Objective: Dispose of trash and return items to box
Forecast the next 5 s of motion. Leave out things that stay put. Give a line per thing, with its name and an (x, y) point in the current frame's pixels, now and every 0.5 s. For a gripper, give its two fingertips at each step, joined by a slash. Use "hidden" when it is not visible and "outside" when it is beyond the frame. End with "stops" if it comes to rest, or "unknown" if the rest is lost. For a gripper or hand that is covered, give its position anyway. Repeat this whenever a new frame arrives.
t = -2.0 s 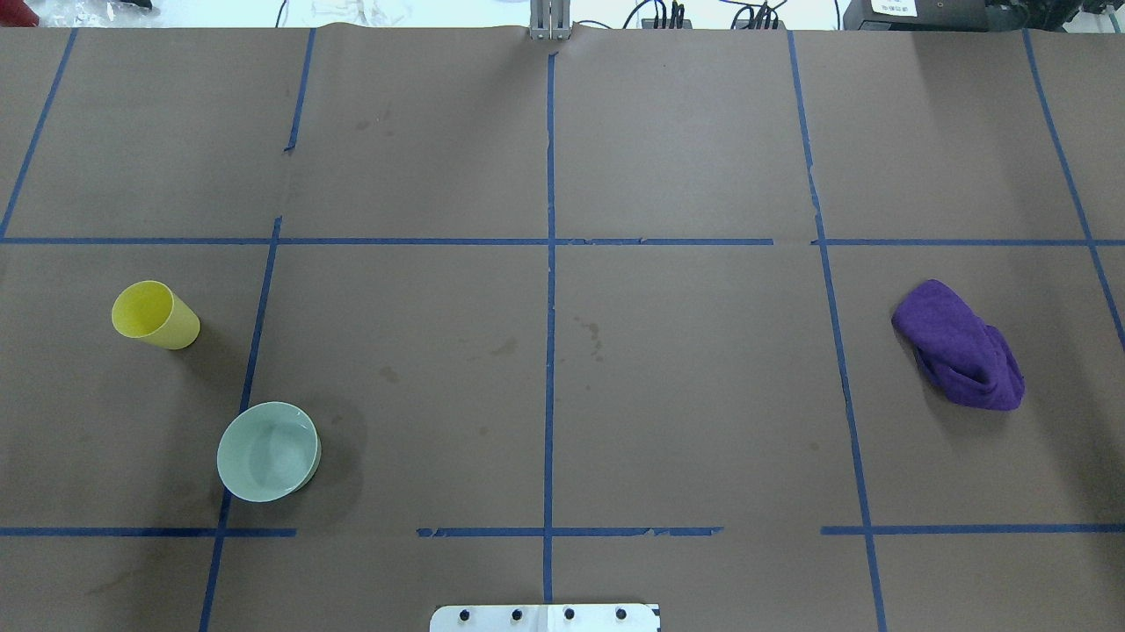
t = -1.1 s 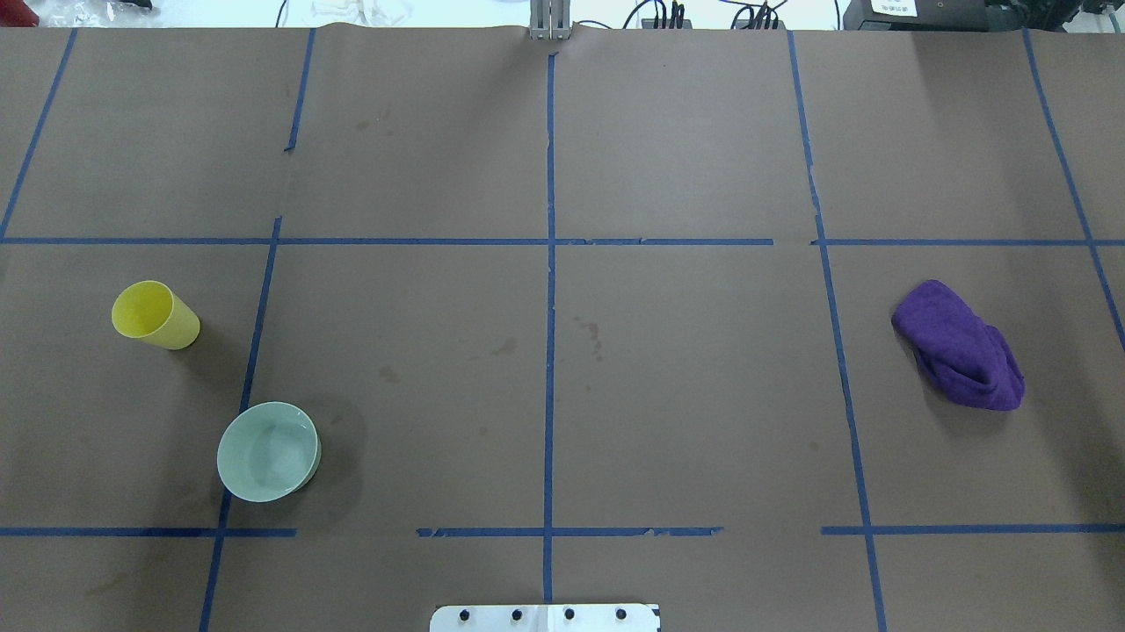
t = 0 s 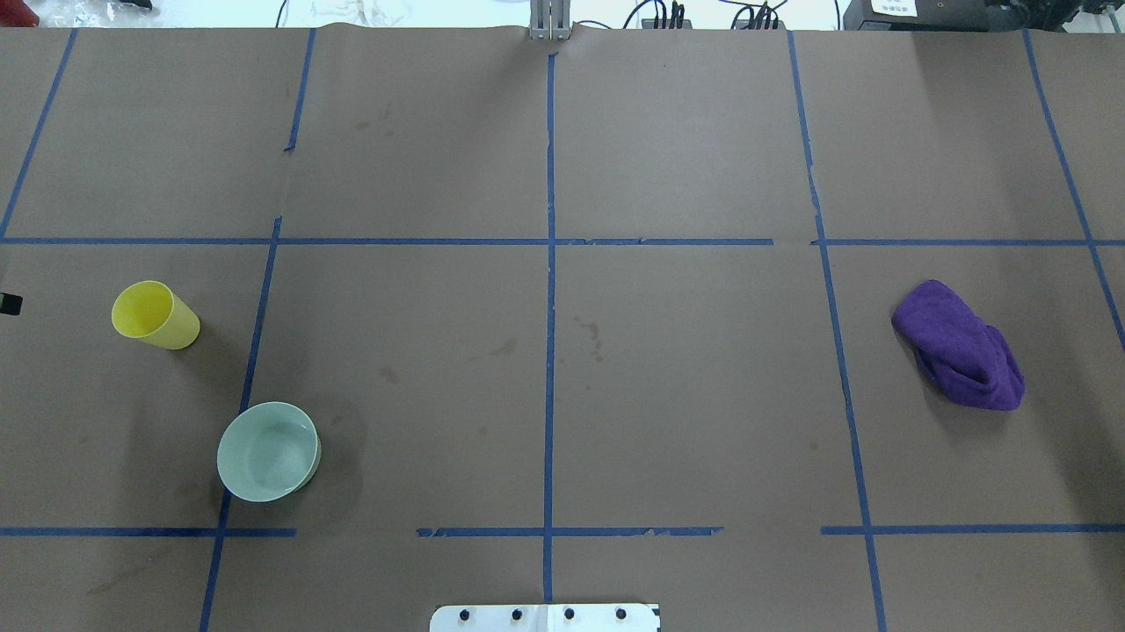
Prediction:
yellow cup: (155, 316) (155, 316) (155, 316) (156, 316) (158, 316) (149, 315) (90, 253) hidden hidden hidden hidden
left gripper: (21, 298)/(18, 314) (101, 283)/(98, 297) (133, 286)/(130, 300) (147, 303)/(143, 317) (156, 320)/(152, 331) (142, 317)/(140, 326) (81, 253)/(77, 263) outside outside outside outside

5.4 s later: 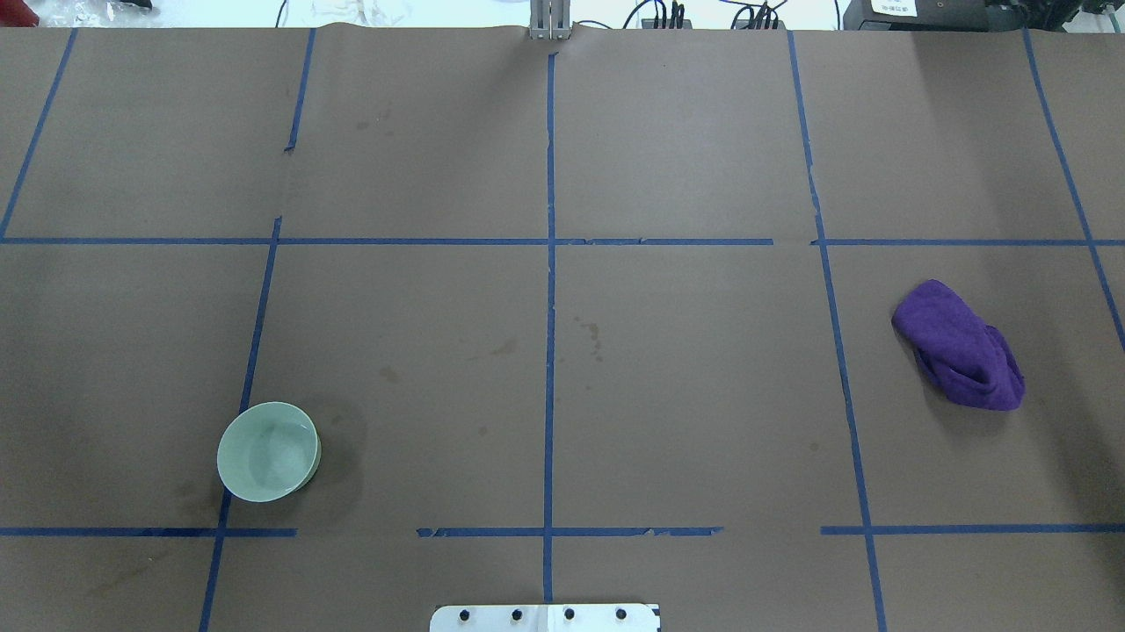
purple cloth: (960, 346) (960, 346) (960, 346) (960, 346) (960, 346) (960, 346) (960, 346) (990, 333) (1030, 315) (1056, 304) hidden
left gripper: outside outside outside outside outside outside (12, 230)/(9, 248) (59, 260)/(56, 277) (120, 298)/(117, 315) (171, 344)/(168, 359) (200, 402)/(197, 418)
right gripper: outside outside outside outside (1058, 309)/(1063, 325) (989, 329)/(994, 345) (960, 344)/(965, 360) (994, 331)/(999, 345) (1048, 308)/(1053, 322) (1085, 293)/(1090, 305) outside

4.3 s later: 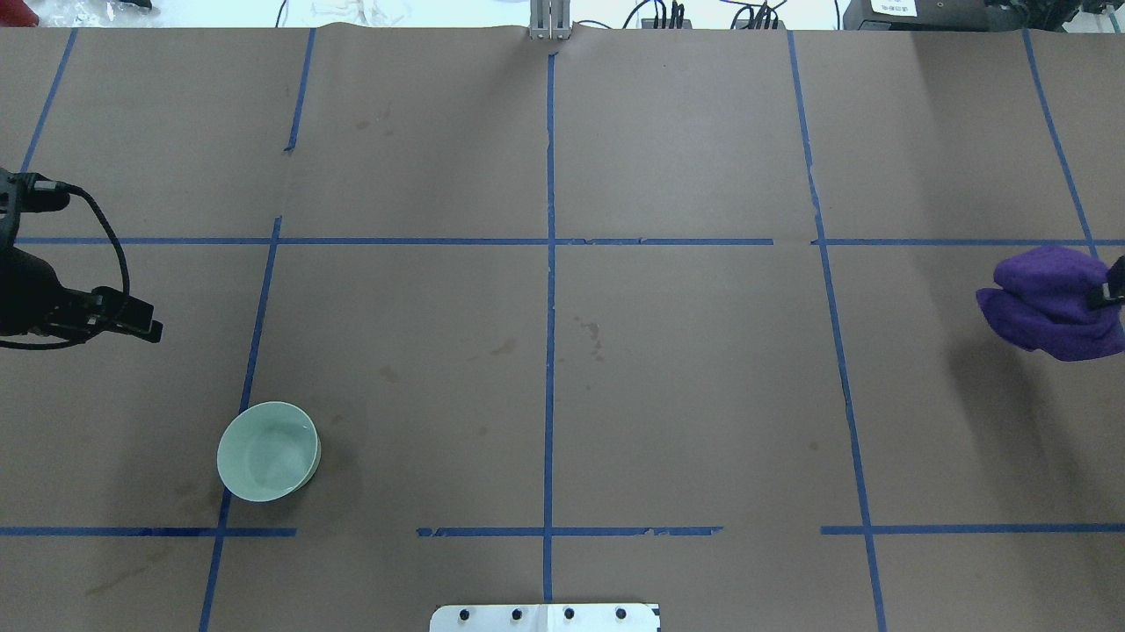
pale green bowl: (269, 451) (269, 451) (269, 451) (269, 451) (269, 451) (269, 451) (273, 444) (254, 421) (137, 355) (58, 311) hidden
left gripper: (162, 325)/(158, 341) (191, 383)/(187, 399) (217, 424)/(213, 440) (243, 427)/(238, 443) (269, 424)/(264, 440) (265, 433)/(261, 445) (255, 432)/(251, 443) (222, 413)/(218, 423) (105, 341)/(101, 354) (26, 293)/(21, 307) outside

